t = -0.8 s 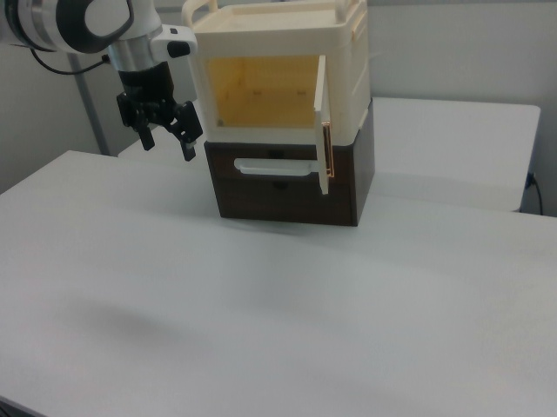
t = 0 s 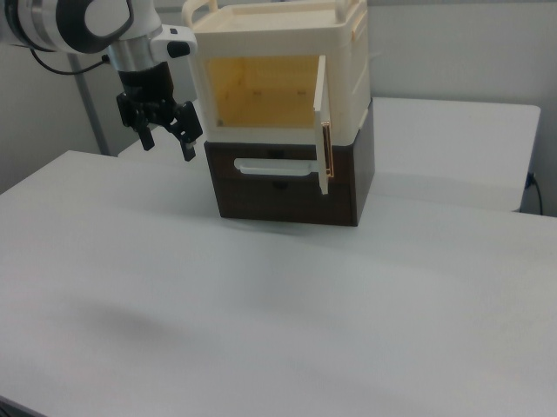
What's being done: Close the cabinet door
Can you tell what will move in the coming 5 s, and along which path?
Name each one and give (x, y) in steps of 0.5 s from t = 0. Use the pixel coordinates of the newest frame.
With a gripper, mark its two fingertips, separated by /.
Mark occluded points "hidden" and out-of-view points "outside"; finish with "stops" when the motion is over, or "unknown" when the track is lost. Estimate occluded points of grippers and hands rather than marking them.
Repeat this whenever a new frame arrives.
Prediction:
cream cabinet door with copper handle: (323, 123) (323, 123) (323, 123) (323, 123) (323, 123) (323, 123) (316, 122) (304, 122) (292, 121) (284, 111) (275, 101)
gripper: (190, 159)/(152, 150) (192, 158)/(153, 150) (212, 143)/(188, 138) (254, 106)/(253, 106) (296, 80)/(296, 80) (332, 94)/(331, 94) (345, 107)/(345, 106) (333, 115)/(333, 115) (300, 106)/(299, 105) (274, 100)/(274, 100) (276, 88)/(276, 88)

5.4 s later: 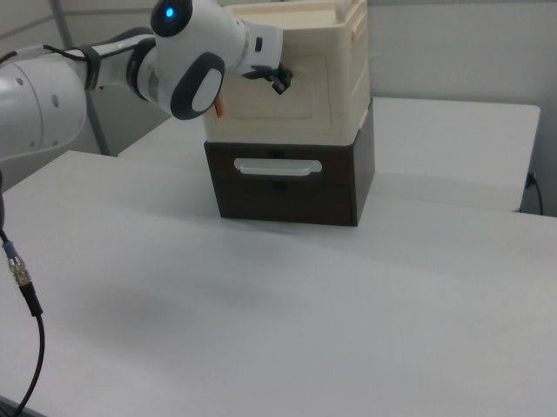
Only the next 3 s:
gripper: (288, 78)/(287, 77) (289, 75)/(288, 75) (285, 94)/(284, 93) (250, 136)/(248, 135) (183, 143)/(175, 140) (168, 151)/(135, 138) (196, 156)/(159, 146)

